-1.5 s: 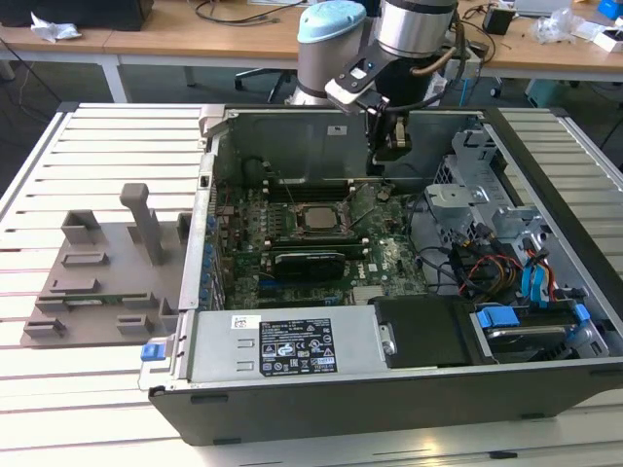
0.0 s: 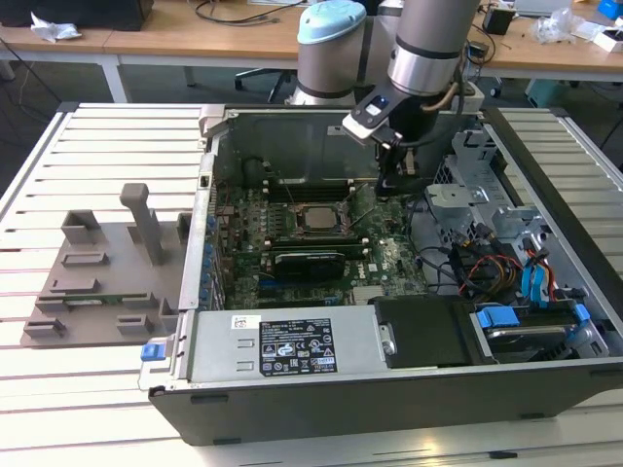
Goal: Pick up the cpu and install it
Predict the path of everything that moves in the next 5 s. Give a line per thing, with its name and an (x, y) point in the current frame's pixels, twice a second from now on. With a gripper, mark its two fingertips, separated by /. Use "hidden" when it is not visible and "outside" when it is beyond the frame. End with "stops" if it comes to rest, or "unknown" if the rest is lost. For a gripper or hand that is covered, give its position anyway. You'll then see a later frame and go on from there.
metal CPU socket load plate: (358, 204) (356, 204) (353, 203) (351, 203) (347, 202) (339, 203) (328, 211) (320, 216) stops
gripper: (382, 199)/(382, 199) (378, 201)/(378, 201) (372, 202)/(372, 201) (368, 202)/(368, 201) (361, 202)/(360, 202) (353, 203)/(353, 202) (344, 203)/(344, 203) (339, 203)/(339, 203) (336, 203)/(336, 203) (333, 204)/(333, 203) (330, 204)/(330, 203)

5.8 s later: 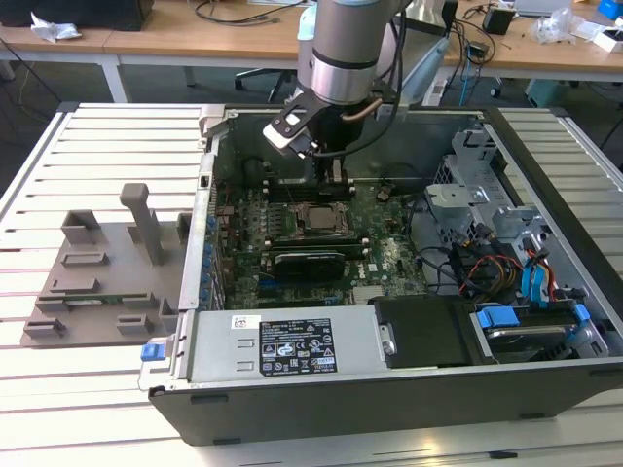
gripper: (321, 206)/(321, 205) (320, 207)/(320, 207) (319, 210)/(319, 210) (317, 212)/(317, 212) (314, 215)/(314, 214) (313, 216)/(313, 215) (312, 217)/(312, 217) (311, 218)/(311, 218) (309, 220)/(309, 220) stops

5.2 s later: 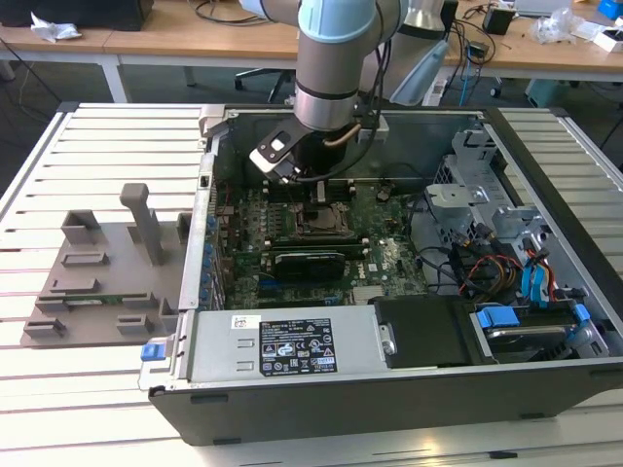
gripper: (309, 221)/(309, 221) (312, 218)/(312, 217) (314, 212)/(314, 212) (314, 204)/(314, 204) (315, 195)/(315, 194) (316, 185)/(316, 184) (317, 172)/(317, 172) (318, 164)/(318, 164) stops

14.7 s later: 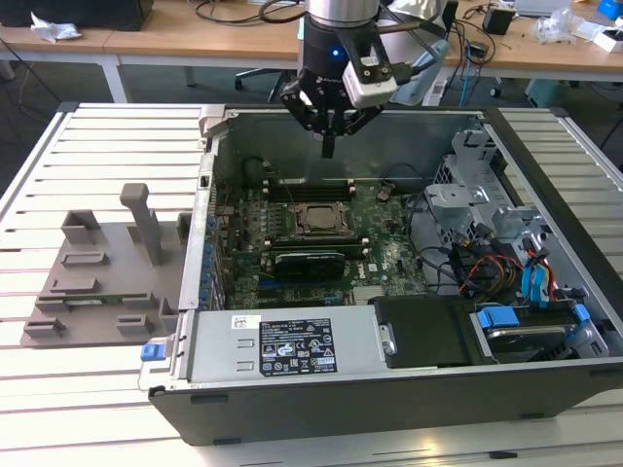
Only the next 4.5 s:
gripper: (326, 162)/(325, 162) (326, 162)/(325, 162) (326, 161)/(325, 161) (326, 161)/(325, 161) (323, 162)/(323, 162) (321, 162)/(320, 162) (319, 162)/(318, 162) (318, 162)/(317, 162) (304, 167)/(303, 167) (294, 168)/(294, 168)

